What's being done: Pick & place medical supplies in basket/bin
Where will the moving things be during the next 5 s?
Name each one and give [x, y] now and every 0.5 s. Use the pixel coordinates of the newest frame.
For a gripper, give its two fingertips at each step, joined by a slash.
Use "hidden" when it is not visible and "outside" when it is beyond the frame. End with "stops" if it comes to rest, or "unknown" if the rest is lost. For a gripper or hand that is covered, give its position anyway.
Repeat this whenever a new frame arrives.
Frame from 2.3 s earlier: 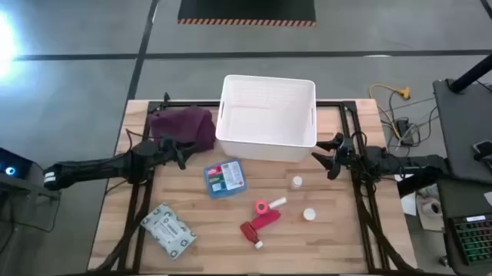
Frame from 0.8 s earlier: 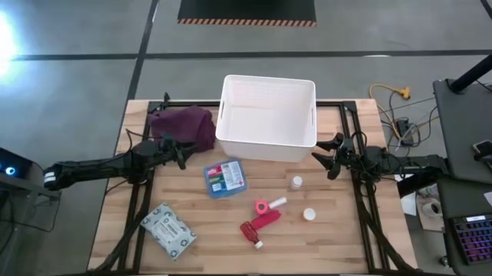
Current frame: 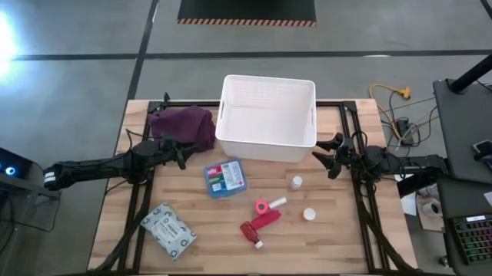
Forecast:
blue first aid kit: [225, 179] [225, 179] [225, 179] [225, 179] [225, 179] [225, 179] [225, 179] [226, 179] [226, 179] [228, 179] [242, 180]
robot's left gripper: [197, 145]/[200, 149] [199, 145]/[200, 143] [200, 144]/[200, 143] [206, 142]/[207, 144] [211, 175]/[212, 176] [201, 180]/[201, 180] [200, 182]/[200, 182] [200, 183]/[200, 183] [203, 184]/[203, 184] stops
robot's right gripper: [312, 152]/[314, 143] [324, 144]/[317, 143] [323, 141]/[315, 142] [300, 174]/[306, 174] [288, 180]/[294, 178] [283, 185]/[283, 185] [257, 186]/[257, 186] [247, 180]/[247, 180] [240, 167]/[240, 167] [247, 174]/[247, 174] [254, 175]/[254, 175]

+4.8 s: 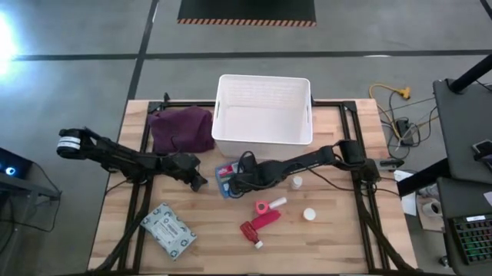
blue first aid kit: [235, 179] [253, 182] [253, 181] [241, 181] [245, 181] [248, 180] [241, 180] [236, 181] [234, 181] [231, 182] [229, 182]
robot's left gripper: [206, 182]/[206, 182] [210, 180]/[210, 180] [214, 178]/[215, 180] [219, 179]/[220, 180] [226, 179]/[228, 181] [238, 172]/[238, 174] [238, 172]/[240, 176] [232, 174]/[235, 179] [221, 171]/[225, 177] [220, 171]/[223, 176] [218, 168]/[223, 174]
robot's right gripper: [247, 179]/[247, 179] [267, 169]/[267, 169] [279, 179]/[279, 179] [260, 176]/[260, 176] [264, 179]/[265, 179] [268, 181]/[268, 181] [263, 180]/[263, 180] [260, 177]/[260, 177] [255, 174]/[255, 174] stops

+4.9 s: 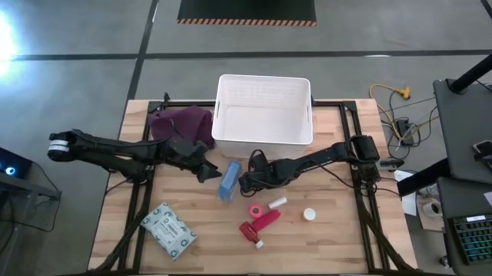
blue first aid kit: [229, 182] [229, 182] [229, 182] [228, 182] [228, 182] [235, 180] [247, 152] [248, 104] [250, 112] [278, 122] [278, 122]
robot's left gripper: [218, 169]/[222, 174] [215, 163]/[222, 171] [221, 168]/[231, 179] [224, 173]/[235, 183] [225, 176]/[231, 182] [229, 175]/[235, 180] [240, 154]/[245, 161] [240, 88]/[245, 92] [234, 91]/[243, 90] [210, 106]/[217, 113] [181, 166]/[188, 175]
robot's right gripper: [255, 173]/[255, 173] [256, 174]/[256, 174] [261, 175]/[261, 174] [266, 175]/[266, 175] [280, 177]/[280, 177] [285, 166]/[285, 166] [286, 167]/[286, 167] [286, 168]/[286, 168] [284, 168]/[284, 168] [284, 168]/[284, 168] [280, 174]/[280, 174]

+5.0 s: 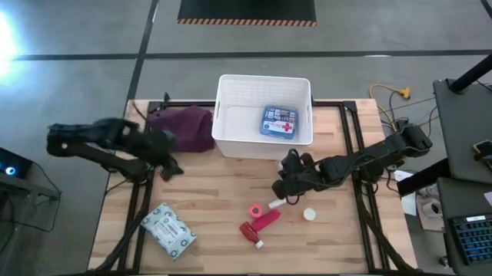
white pill bottle: [283, 167] [283, 167] [283, 167] [283, 167] [283, 167] hidden hidden hidden hidden hidden [301, 133]
robot's left gripper: [179, 164]/[186, 173] [213, 185]/[216, 188] [210, 184]/[211, 186] [202, 183]/[202, 185] [204, 180]/[205, 182] [210, 183]/[211, 184] [212, 184]/[212, 184] [217, 179]/[217, 180] [216, 179]/[216, 179] [216, 176]/[217, 176] [218, 167]/[219, 168]
robot's right gripper: [279, 173]/[279, 173] [294, 189]/[294, 189] [293, 194]/[293, 194] [282, 186]/[282, 186] [280, 183]/[282, 183] [281, 177]/[293, 178] [280, 172]/[293, 172] [280, 169]/[293, 169] [282, 168]/[292, 168] [283, 167]/[290, 166] [282, 166]/[288, 163]

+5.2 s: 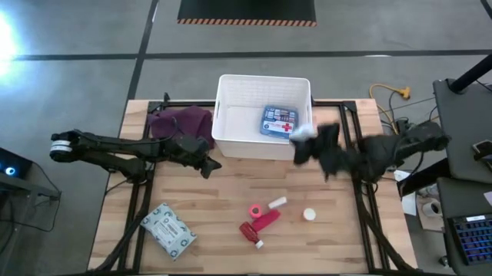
white pill bottle: [301, 133] [272, 135] [261, 136] [252, 137] [245, 136] [243, 134] [240, 133] [234, 132] [229, 130] stops
orange pill bottle with white cap: [308, 215] [308, 215] [308, 215] [308, 215] [308, 215] [308, 215] [308, 215] [308, 200] [307, 178] [304, 131] hidden
robot's left gripper: [220, 166]/[221, 166] [220, 165]/[222, 168] [219, 180]/[220, 183] [219, 179]/[220, 182] [219, 179]/[221, 182] [218, 177]/[221, 179] [217, 178]/[219, 179] [217, 178]/[219, 180] [217, 177]/[220, 179] [213, 197]/[214, 200] [197, 206]/[199, 208]
robot's right gripper: [291, 135]/[297, 133] [271, 115]/[284, 111] [299, 167]/[309, 153] [324, 219]/[335, 206] [312, 223]/[321, 211] [308, 224]/[315, 210] [302, 218]/[309, 205] [300, 212]/[303, 206] [299, 184]/[303, 177] [288, 117]/[294, 114] [264, 104]/[273, 97]

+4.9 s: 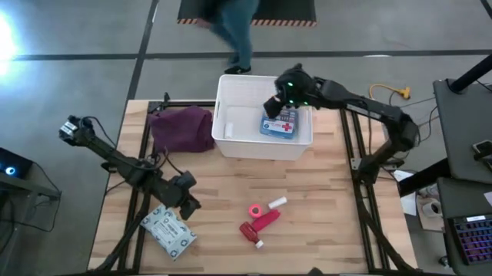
white pill bottle: [229, 130] [229, 130] [229, 130] [229, 130] [229, 130] [227, 130] [225, 131] [243, 132] [251, 132] [256, 133] [255, 133]
patterned pack of wipes: [168, 231] [168, 231] [168, 231] [171, 216] [178, 180] [181, 169] [181, 169] [181, 169] [181, 169] [188, 173] [206, 183]
robot's left gripper: [199, 204]/[200, 207] [185, 222]/[186, 223] [154, 243]/[154, 243] [160, 249]/[160, 249] [176, 203]/[176, 203] [177, 178]/[177, 178] [176, 183]/[180, 187] [178, 183]/[182, 186] [172, 161]/[177, 163] [170, 160]/[173, 162] [200, 178]/[203, 180]
robot's right gripper: [266, 104]/[274, 98] [251, 124]/[257, 111] [249, 145]/[253, 135] [248, 144]/[252, 134] [248, 148]/[251, 138] [232, 169]/[235, 159] [249, 156]/[251, 152] [290, 135]/[293, 133] [292, 137]/[296, 133] [287, 143]/[291, 139] [285, 160]/[288, 155]

